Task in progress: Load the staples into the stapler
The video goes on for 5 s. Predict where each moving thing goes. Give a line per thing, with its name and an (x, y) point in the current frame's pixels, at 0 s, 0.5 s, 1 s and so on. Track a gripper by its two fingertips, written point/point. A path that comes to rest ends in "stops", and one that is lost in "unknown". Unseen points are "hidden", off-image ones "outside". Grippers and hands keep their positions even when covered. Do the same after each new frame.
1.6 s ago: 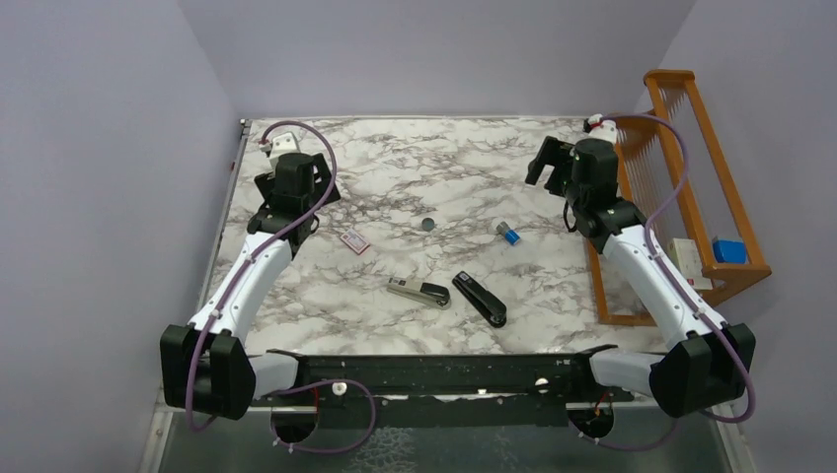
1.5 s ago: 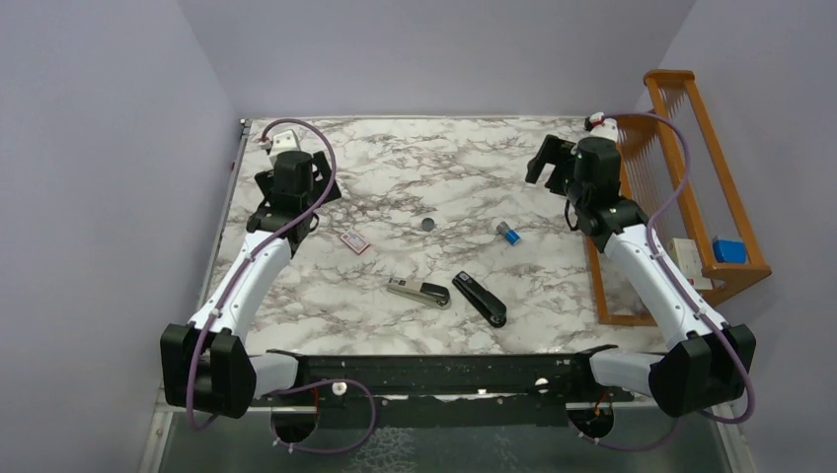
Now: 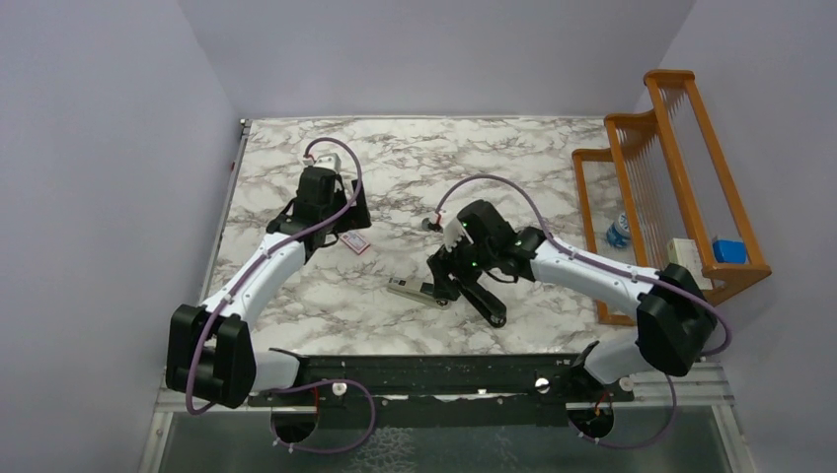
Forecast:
beige and black stapler: (418, 290) (418, 290) (418, 290) (418, 290) (418, 290) (418, 290) (417, 284) (409, 260) (403, 257) (405, 245) (407, 234)
robot's left gripper: (333, 219)/(368, 214) (352, 208)/(385, 220) (414, 243)/(417, 280) (431, 291)/(422, 322) (439, 276)/(432, 303) (442, 285)/(437, 302) (438, 284)/(436, 294) (420, 251)/(423, 262) (418, 249)/(421, 259) (416, 241)/(420, 251) (417, 225)/(423, 235)
robot's right gripper: (435, 293)/(451, 274) (442, 276)/(468, 254) (467, 257)/(501, 247) (468, 265)/(500, 254) (467, 269)/(498, 257) (469, 272)/(499, 261) (468, 274)/(500, 265) (444, 257)/(476, 254) (431, 256)/(456, 253) (427, 244)/(438, 242) (430, 216)/(433, 216)

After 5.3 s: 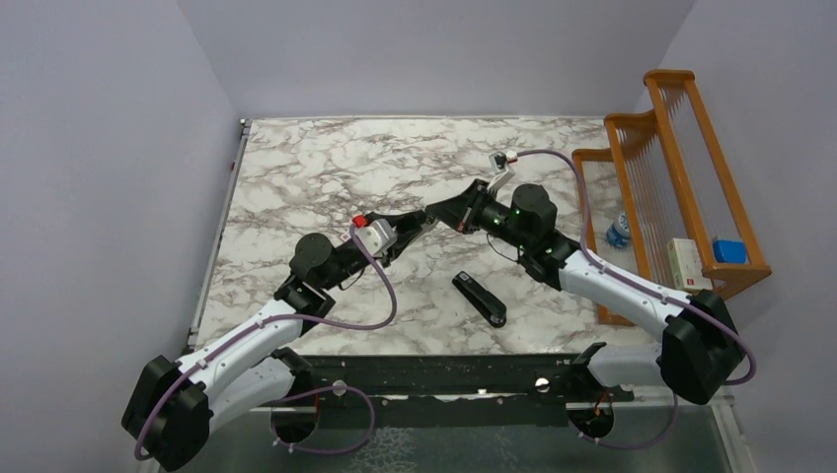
beige and black stapler: (408, 227) (413, 220) (409, 203) (407, 173) (386, 165) (396, 179) (416, 193) (420, 196) (419, 195) (418, 196) (414, 186)
robot's left gripper: (414, 216)/(421, 225) (405, 197)/(414, 206) (399, 167)/(409, 175) (395, 127)/(406, 137) (361, 121)/(374, 133) (381, 137)/(391, 151) (422, 155)/(427, 170) (427, 157)/(431, 173) (427, 157)/(431, 172) (399, 148)/(406, 162) (359, 143)/(374, 162)
robot's right gripper: (431, 206)/(431, 206) (446, 197)/(446, 197) (447, 190)/(447, 190) (450, 172)/(451, 173) (450, 193)/(457, 197) (456, 182)/(466, 163) (445, 218)/(444, 189) (433, 217)/(431, 193) (426, 214)/(425, 206) (427, 210)/(426, 202) (431, 206)/(431, 198)

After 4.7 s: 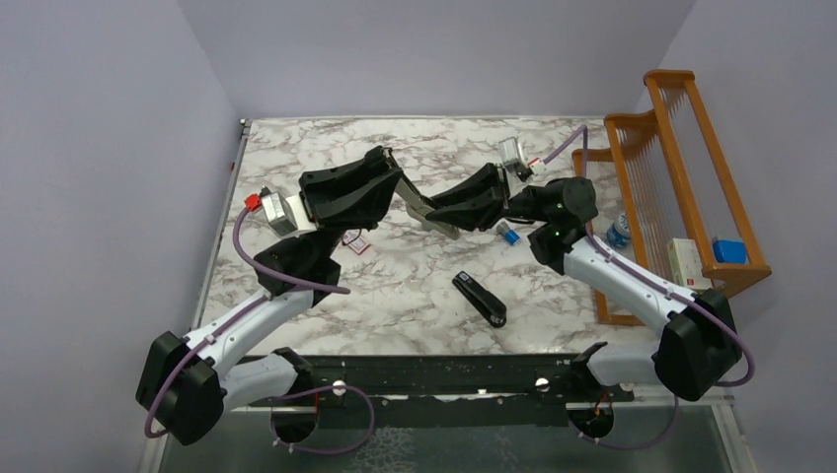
beige and black stapler: (417, 197) (411, 178) (411, 163) (424, 173) (395, 212) (371, 262) (369, 267) stops
robot's left gripper: (387, 148)/(395, 162) (345, 142)/(365, 162) (275, 147)/(318, 169) (322, 166)/(365, 173) (315, 169)/(360, 172) (322, 173)/(366, 176) (328, 170)/(371, 173) (332, 171)/(375, 174) (341, 171)/(383, 175) (352, 168)/(394, 175) (353, 170)/(395, 177)
robot's right gripper: (428, 209)/(428, 201) (433, 199)/(432, 191) (438, 166)/(441, 160) (434, 180)/(439, 177) (396, 218)/(400, 213) (370, 271)/(373, 265) (371, 270)/(374, 264) (370, 281)/(378, 267) (391, 265)/(405, 248) (460, 290)/(481, 278) (471, 298)/(487, 290)

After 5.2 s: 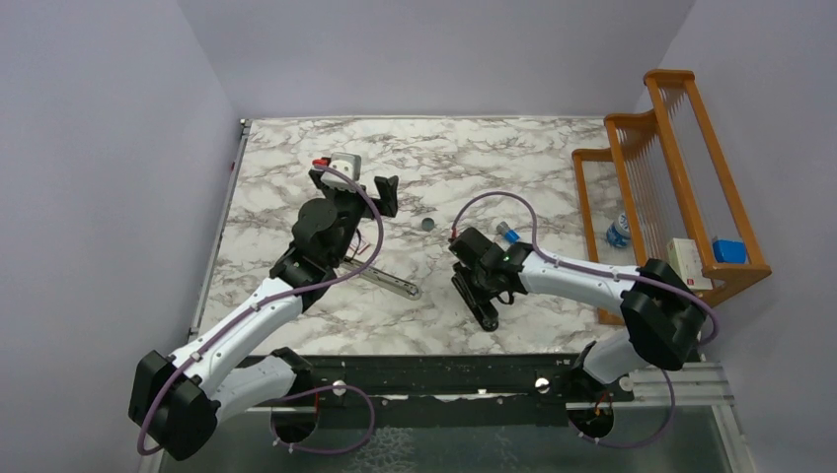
black stapler: (476, 302) (448, 284) (426, 269) (426, 269) (426, 269) (427, 269) (430, 269) (432, 268) (447, 241) (448, 212) (443, 200)
robot's left gripper: (355, 169)/(397, 177) (364, 188)/(403, 194) (347, 187)/(386, 193) (397, 198)/(417, 232) (443, 241)/(435, 273) (448, 258)/(438, 283) (447, 265)/(441, 280) (447, 265)/(443, 275) (460, 236)/(458, 248) (456, 196)/(461, 208) (451, 186)/(458, 196)
robot's right gripper: (472, 298)/(480, 294) (425, 270)/(431, 263) (427, 267)/(442, 249) (475, 238)/(497, 232) (480, 250)/(501, 246) (483, 259)/(504, 257) (484, 262)/(505, 260) (486, 256)/(507, 254) (500, 225)/(521, 224) (480, 181)/(499, 176) (456, 163)/(475, 156)

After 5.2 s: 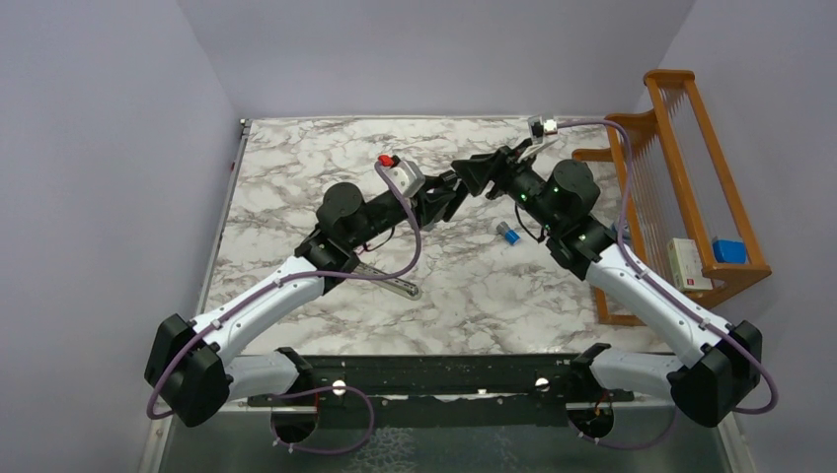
black stapler: (441, 197) (437, 198) (433, 200) (431, 196) (425, 189) (399, 193) (416, 203) (425, 212) (426, 213) (426, 213) (420, 211)
robot's left gripper: (447, 180)/(455, 190) (444, 179)/(452, 189) (423, 183)/(433, 193) (417, 185)/(426, 194) (404, 151)/(415, 163) (401, 152)/(412, 165) (439, 169)/(446, 185) (452, 183)/(456, 201) (453, 187)/(456, 205) (453, 182)/(456, 199) (410, 167)/(419, 183)
robot's right gripper: (455, 161)/(471, 156) (460, 159)/(461, 159) (463, 159)/(464, 159) (473, 169)/(474, 170) (477, 186)/(482, 192) (481, 178)/(490, 178) (458, 219)/(457, 198) (438, 239)/(436, 216) (435, 237)/(433, 216) (430, 231)/(429, 226) (436, 227)/(436, 221)

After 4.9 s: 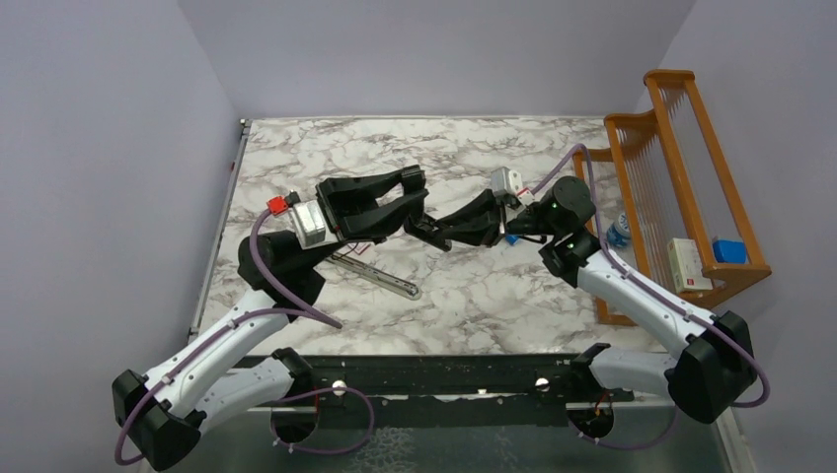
black stapler: (421, 213) (415, 203) (440, 182) (454, 180) (466, 195) (469, 194) (465, 189) (462, 190) (453, 189) (442, 195) (434, 210)
robot's left gripper: (415, 168)/(423, 184) (378, 152)/(397, 175) (338, 127)/(388, 166) (330, 121)/(383, 153) (341, 117)/(392, 142) (356, 133)/(402, 150) (402, 174)/(438, 193) (424, 162)/(459, 182) (414, 141)/(452, 154) (377, 125)/(418, 130) (346, 125)/(387, 126)
robot's right gripper: (435, 228)/(435, 223) (440, 222)/(440, 217) (445, 205)/(446, 201) (457, 206)/(459, 203) (472, 216)/(475, 214) (475, 212)/(479, 209) (466, 207)/(469, 204) (463, 210)/(466, 207) (462, 212)/(465, 209) (461, 217)/(463, 215) (456, 222)/(459, 219)

